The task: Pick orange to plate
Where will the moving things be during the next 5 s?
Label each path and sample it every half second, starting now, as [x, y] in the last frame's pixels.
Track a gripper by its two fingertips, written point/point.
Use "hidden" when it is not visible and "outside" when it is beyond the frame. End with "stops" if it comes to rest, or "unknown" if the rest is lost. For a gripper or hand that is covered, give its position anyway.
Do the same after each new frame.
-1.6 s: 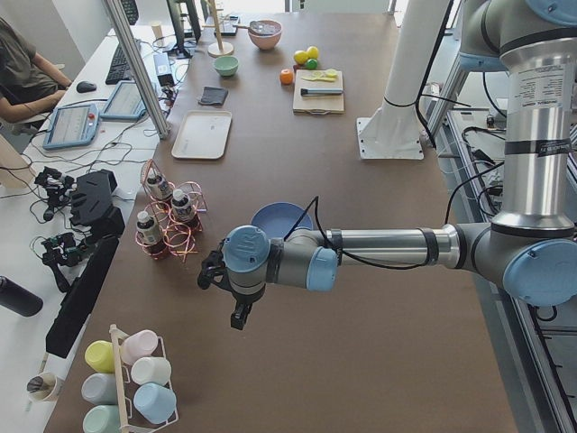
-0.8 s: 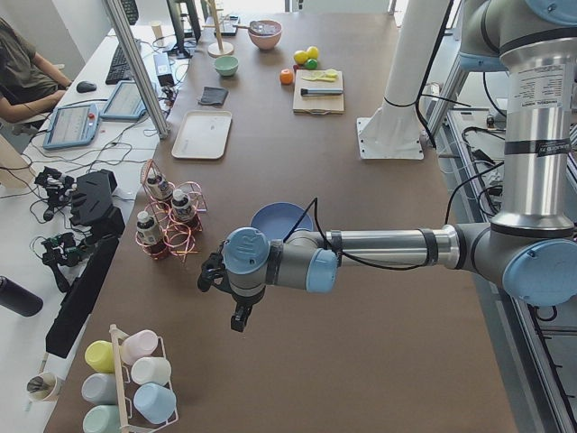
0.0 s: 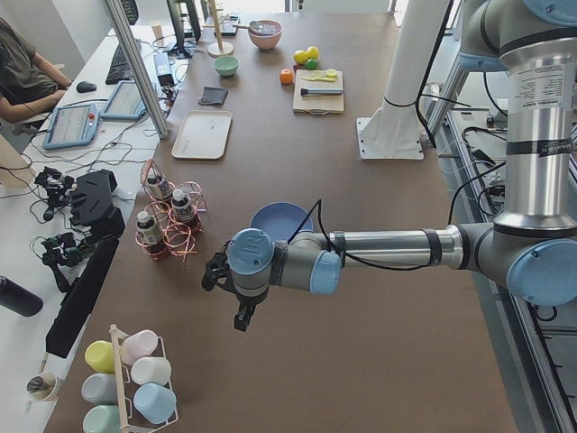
blue plate: [281, 228] [281, 228] [281, 228] [281, 228] [281, 228] [281, 228] [281, 228] [281, 228] [280, 221] [276, 201] [272, 180]
robot's left gripper: [246, 322]/[258, 290] [249, 321]/[261, 290] [250, 322]/[262, 290] [249, 321]/[262, 289] [249, 319]/[261, 288] [248, 301]/[258, 270] [255, 270]/[262, 243] [268, 264]/[272, 240] [273, 263]/[276, 243] [276, 251]/[276, 246] [269, 206]/[269, 205]

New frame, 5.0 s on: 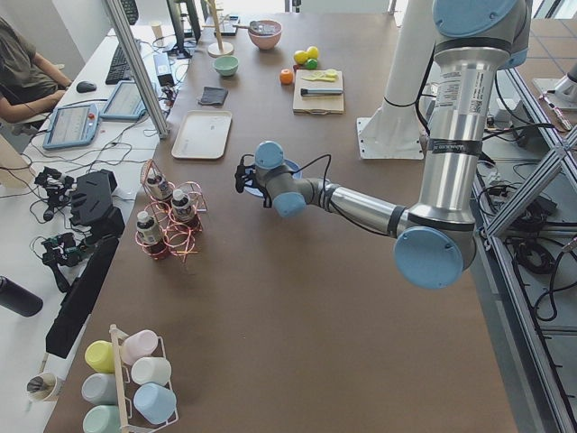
blue plate: [271, 179] [283, 158] [296, 137] [301, 129] stops
orange: [287, 77] [287, 77] [287, 77] [287, 77] [287, 77] [287, 77] [287, 77] [287, 77] [287, 77] [285, 77] [290, 90]
robot's left gripper: [269, 201]/[269, 200] [285, 156]/[285, 155] [303, 143]/[303, 142] [302, 146]/[302, 145] [302, 151]/[301, 146] [302, 156]/[300, 142] [302, 156]/[301, 142] [302, 156]/[301, 142] [303, 155]/[301, 142] [302, 155]/[301, 142] [291, 157]/[289, 143]
robot's right gripper: [298, 11]/[295, 5] [287, 19]/[284, 13] [279, 30]/[277, 24] [277, 41]/[276, 34] [279, 56]/[278, 48] [283, 71]/[282, 62] [285, 76]/[284, 68] [288, 80]/[287, 71] [288, 80]/[287, 71] [287, 80]/[286, 73] [285, 89]/[285, 82]

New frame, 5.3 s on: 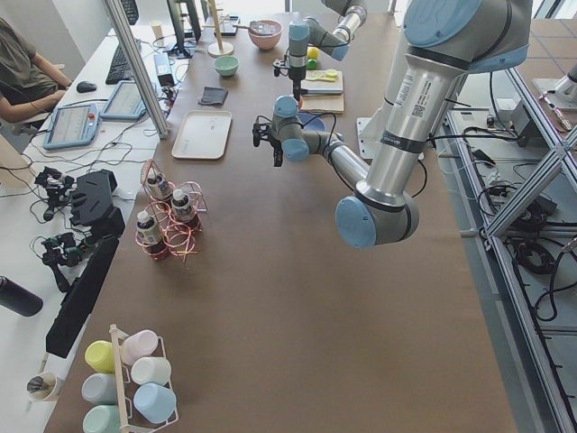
orange: [295, 102] [298, 114] [301, 126] stops
robot's left gripper: [276, 166]/[276, 152] [267, 177]/[267, 162] [267, 177]/[268, 162] [267, 176]/[268, 161] [268, 180]/[269, 164] [259, 212]/[262, 194] [242, 259]/[252, 234] [242, 276]/[253, 245] [249, 300]/[258, 267] [258, 324]/[266, 289] [257, 329]/[266, 294]
robot's right gripper: [296, 107]/[295, 98] [304, 125]/[304, 116] [302, 134]/[302, 126] [300, 129]/[300, 119] [286, 91]/[288, 82] [275, 45]/[272, 36] [278, 15]/[273, 8] [284, 7]/[279, 0] stops

